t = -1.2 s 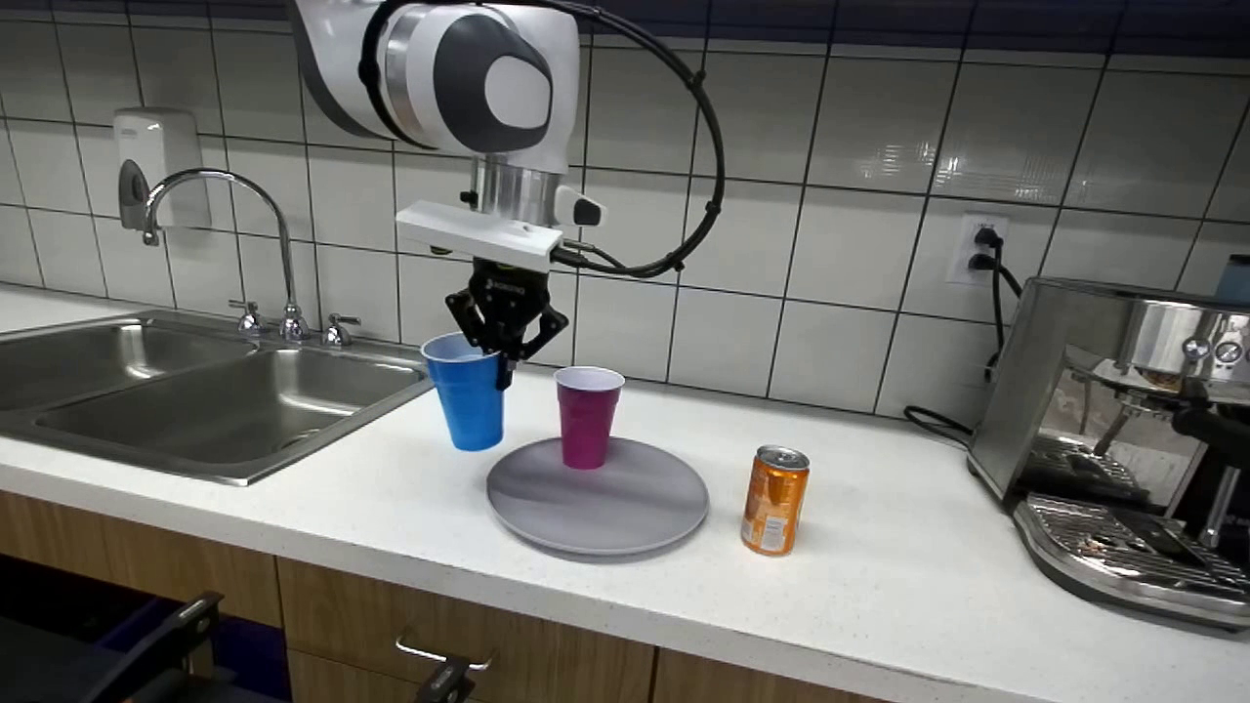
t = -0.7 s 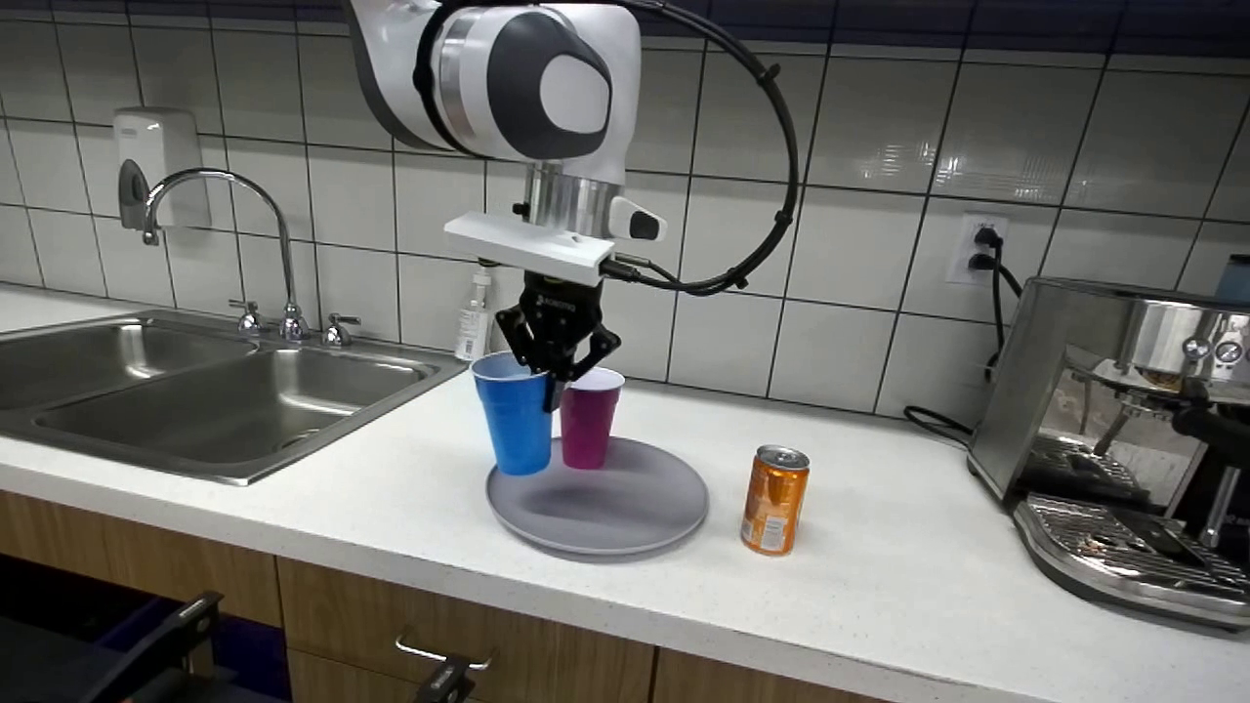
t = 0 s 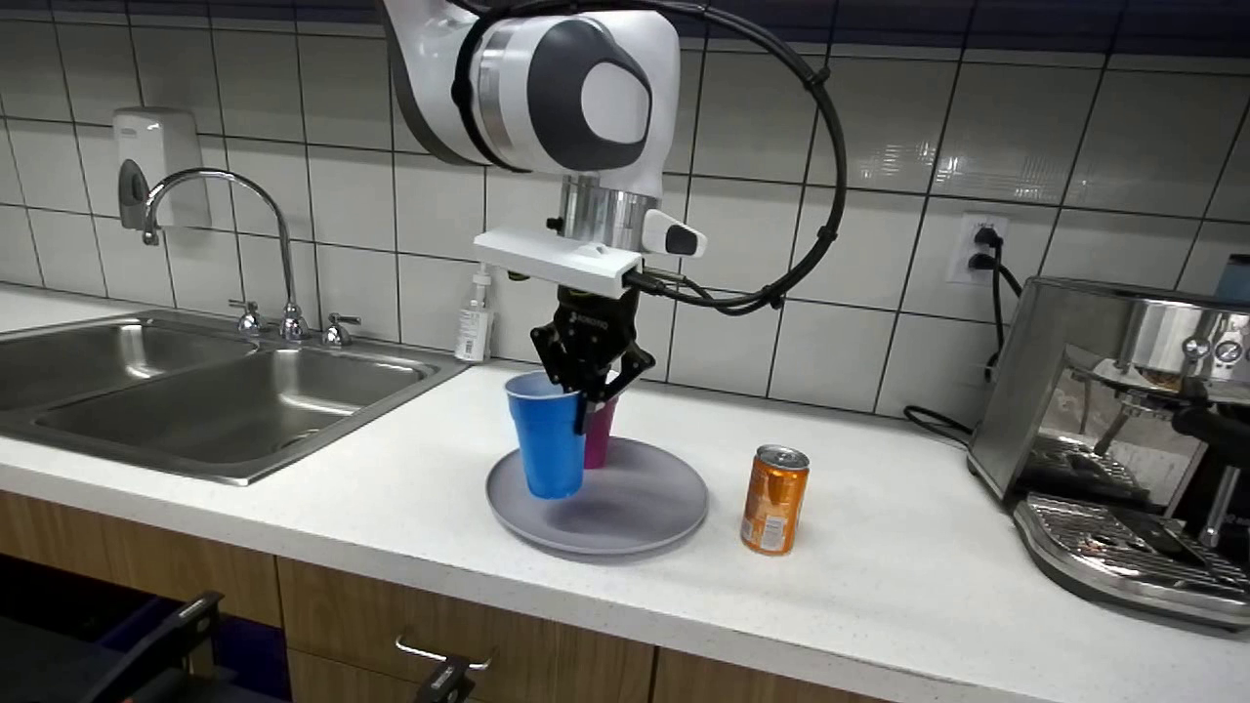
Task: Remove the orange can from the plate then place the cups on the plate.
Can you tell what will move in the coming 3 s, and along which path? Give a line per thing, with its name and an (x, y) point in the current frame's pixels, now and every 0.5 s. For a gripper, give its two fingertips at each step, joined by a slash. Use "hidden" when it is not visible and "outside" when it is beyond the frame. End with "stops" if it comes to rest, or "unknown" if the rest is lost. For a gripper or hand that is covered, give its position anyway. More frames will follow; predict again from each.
blue plastic cup: (549, 434) (545, 457) (549, 461) (555, 471) stops
gripper: (582, 432)/(578, 430) (576, 456)/(572, 455) (581, 459)/(577, 458) (600, 460)/(561, 446) (631, 425)/(560, 402) (637, 382)/(565, 363) (614, 348)/(539, 333)

